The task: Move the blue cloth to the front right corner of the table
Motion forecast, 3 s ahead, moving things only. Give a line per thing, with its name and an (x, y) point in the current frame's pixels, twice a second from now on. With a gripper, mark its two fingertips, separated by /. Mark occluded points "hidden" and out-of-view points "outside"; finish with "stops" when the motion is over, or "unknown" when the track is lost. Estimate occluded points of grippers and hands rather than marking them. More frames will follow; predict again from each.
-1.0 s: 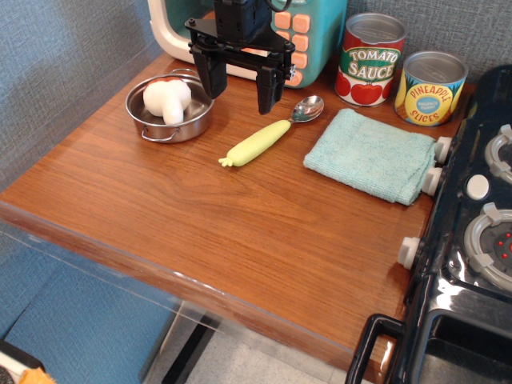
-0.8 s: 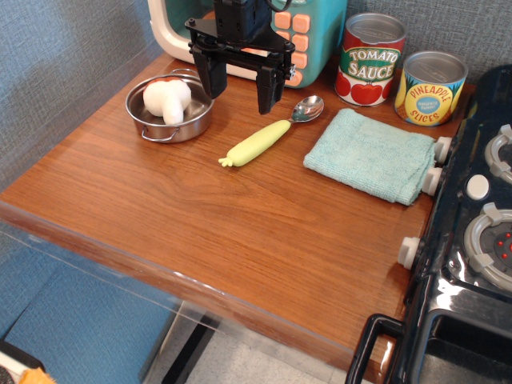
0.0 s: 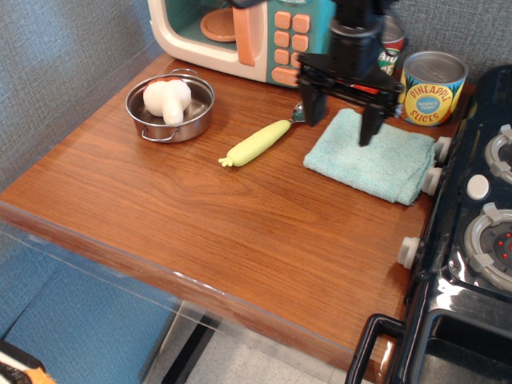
light blue folded cloth: (373, 155) (373, 155) (368, 162) (320, 230) (287, 270) stops
black robot gripper: (313, 126)/(364, 145) (341, 147)/(393, 165) (342, 160)/(394, 176) (290, 221)/(341, 249) (254, 265)/(306, 301) (269, 233)/(329, 265) (285, 186)/(352, 214)

